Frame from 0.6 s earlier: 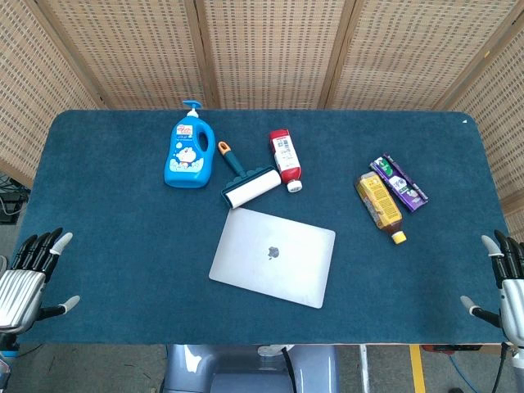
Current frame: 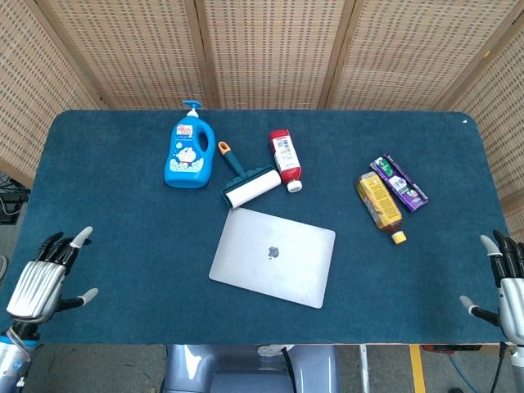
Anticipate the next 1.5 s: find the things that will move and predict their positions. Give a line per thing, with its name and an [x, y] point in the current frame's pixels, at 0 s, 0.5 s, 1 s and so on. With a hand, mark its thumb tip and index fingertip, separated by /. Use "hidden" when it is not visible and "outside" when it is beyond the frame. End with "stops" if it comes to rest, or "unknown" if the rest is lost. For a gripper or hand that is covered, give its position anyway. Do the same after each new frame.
left robot hand: [97, 290]/[91, 228] [178, 276]/[197, 238] [236, 280]/[259, 251] [255, 278]/[275, 259]
right robot hand: [461, 297]/[481, 237] [467, 291]/[488, 232] [471, 288]/[493, 230] [474, 287]/[497, 229]

